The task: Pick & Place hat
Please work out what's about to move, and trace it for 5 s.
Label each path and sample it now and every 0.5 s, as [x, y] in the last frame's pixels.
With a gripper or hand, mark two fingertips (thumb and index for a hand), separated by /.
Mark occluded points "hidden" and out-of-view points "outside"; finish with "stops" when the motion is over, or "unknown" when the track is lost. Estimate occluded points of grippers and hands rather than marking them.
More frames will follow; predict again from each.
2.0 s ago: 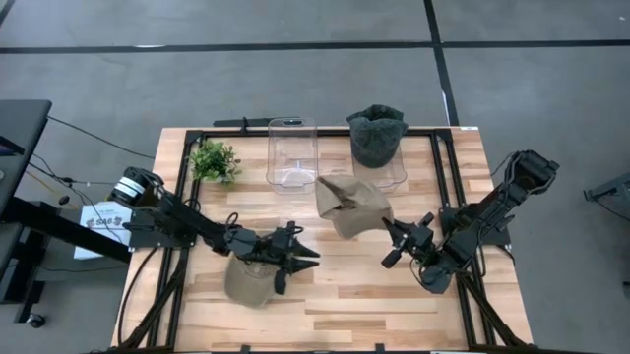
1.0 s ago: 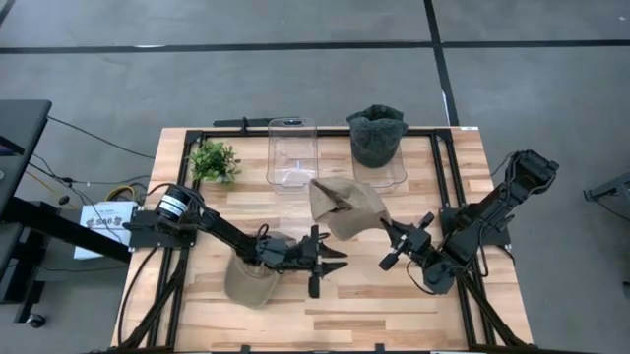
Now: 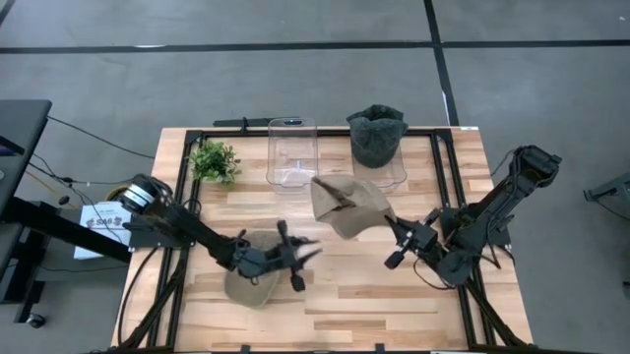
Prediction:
tan baseball cap: [351, 204] [338, 187] [329, 197] [325, 203] [329, 193] [331, 185] [330, 183] [329, 194] [329, 215] stops
robot's left gripper: [320, 242]/[322, 249] [324, 215]/[326, 220] [328, 214]/[330, 219] [328, 218]/[330, 224] [328, 219]/[330, 224] [327, 210]/[330, 216] [331, 206]/[331, 208] [325, 211]/[325, 212] [315, 233]/[315, 234] [315, 233]/[315, 234] [314, 227]/[314, 228]
robot's right gripper: [386, 215]/[386, 215] [373, 195]/[373, 194] [359, 215]/[359, 215] [354, 224]/[354, 224] [363, 204]/[363, 204] [365, 200]/[365, 200] [359, 202]/[360, 202] [367, 204]/[370, 201] [382, 172]/[385, 169] [349, 168]/[352, 165] [373, 186]/[375, 182]

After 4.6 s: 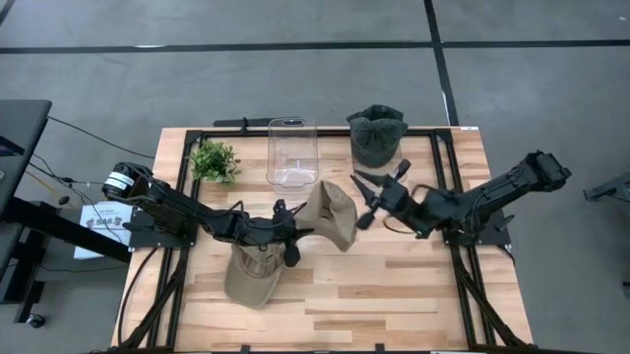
robot's right gripper: [350, 175]/[353, 172] [373, 182]/[375, 178] [369, 173]/[372, 169] [339, 157]/[341, 154] [319, 172]/[320, 168] [342, 175]/[342, 175] [323, 176]/[323, 176] [328, 145]/[328, 145] [330, 161]/[330, 161] [332, 166]/[332, 166] [321, 165]/[326, 157]

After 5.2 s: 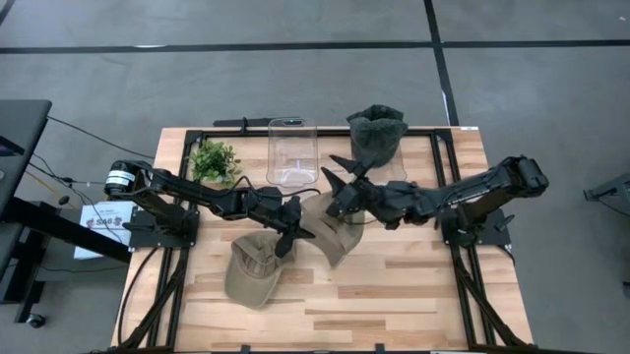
tan baseball cap: [332, 225] [334, 206] [331, 225] [314, 265] [304, 280] [299, 286] [292, 295] stops
robot's left gripper: [315, 236]/[314, 237] [317, 222]/[317, 223] [317, 225]/[317, 225] [289, 277]/[288, 278] [283, 284]/[283, 284] [279, 288]/[278, 288] [272, 296]/[271, 296] stops
robot's right gripper: [322, 167]/[329, 156] [362, 153]/[372, 144] [374, 158]/[382, 150] [358, 202]/[361, 194] [359, 260]/[357, 254] [340, 264]/[338, 259] [337, 273]/[333, 267] [319, 275]/[316, 270] [321, 290]/[317, 286] [321, 285]/[321, 285] [318, 273]/[318, 273]

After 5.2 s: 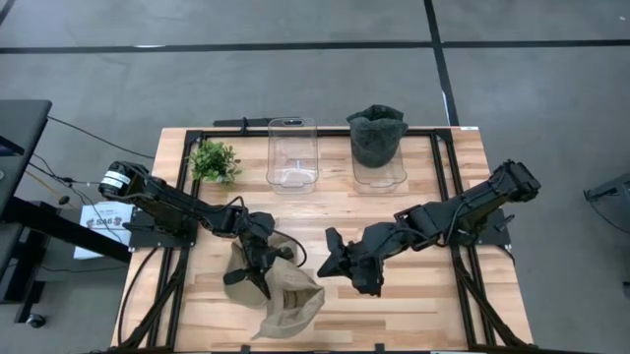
tan baseball cap: [290, 299] [288, 300] [289, 299] [290, 299] [298, 300] [312, 300] [322, 279] [312, 247] [311, 234] [315, 229] [315, 230]
robot's left gripper: [271, 298]/[270, 299] [271, 299]/[269, 300] [273, 298]/[271, 299] [273, 298]/[271, 299] [287, 288]/[284, 291] [294, 281]/[285, 290] [292, 265]/[283, 276] [304, 226]/[298, 239] [320, 213]/[315, 225] [325, 212]/[321, 222] [324, 205]/[321, 216]
robot's right gripper: [319, 276]/[319, 276] [331, 294]/[322, 286] [322, 301]/[312, 293] [319, 298]/[318, 297] [318, 297]/[318, 297] [326, 293]/[326, 293] [339, 265]/[339, 265] [330, 234]/[330, 234] [328, 223]/[328, 223] [329, 216]/[329, 216] [330, 217]/[330, 217]

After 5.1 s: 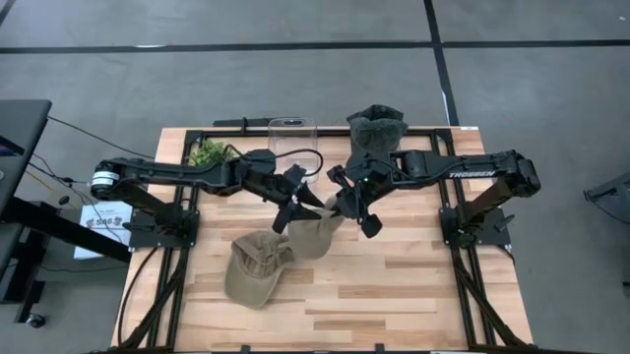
tan baseball cap: [315, 230] [314, 225] [316, 221] [313, 210] [309, 198] [294, 152] [288, 138] [293, 140] stops
human hand: outside outside outside outside outside outside outside [246, 343]/[237, 330] [255, 331]/[242, 320] [256, 325]/[242, 315] [253, 321]/[239, 312]
robot's left gripper: [324, 207]/[321, 218] [325, 207]/[323, 215] [324, 210]/[324, 211] [317, 205]/[317, 206] [312, 183]/[311, 184] [287, 143]/[286, 143] [283, 126]/[283, 127] [291, 127]/[290, 128] [295, 128]/[295, 129] [296, 124]/[296, 125] [296, 119]/[296, 123]
robot's right gripper: [330, 216]/[330, 216] [327, 213]/[327, 213] [325, 214]/[323, 209] [339, 223]/[332, 208] [359, 208]/[353, 190] [365, 207]/[360, 193] [355, 214]/[351, 201] stops

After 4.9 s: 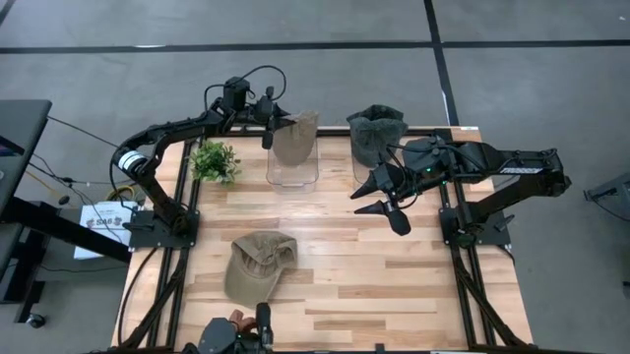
human hand: [254, 322]/[239, 313] [251, 317]/[237, 309] [246, 315]/[232, 311] [242, 314]/[227, 313] [239, 314]/[223, 315] outside outside outside outside outside outside
robot's left gripper: [296, 120]/[296, 123] [295, 112]/[296, 119] [295, 109]/[295, 116] [291, 110]/[292, 118] [283, 107]/[285, 115] [279, 102]/[282, 109] [282, 150]/[282, 158] [270, 217]/[271, 224] [258, 258]/[257, 265] [251, 260]/[253, 264] [243, 281]/[246, 284]
robot's right gripper: [355, 213]/[351, 201] [355, 213]/[351, 201] [355, 213]/[351, 201] [355, 214]/[352, 201] [356, 215]/[352, 203] [359, 224]/[354, 211] [355, 230]/[352, 219] [345, 238]/[344, 227] [348, 264]/[344, 253] [346, 256]/[342, 244] [344, 251]/[340, 240]

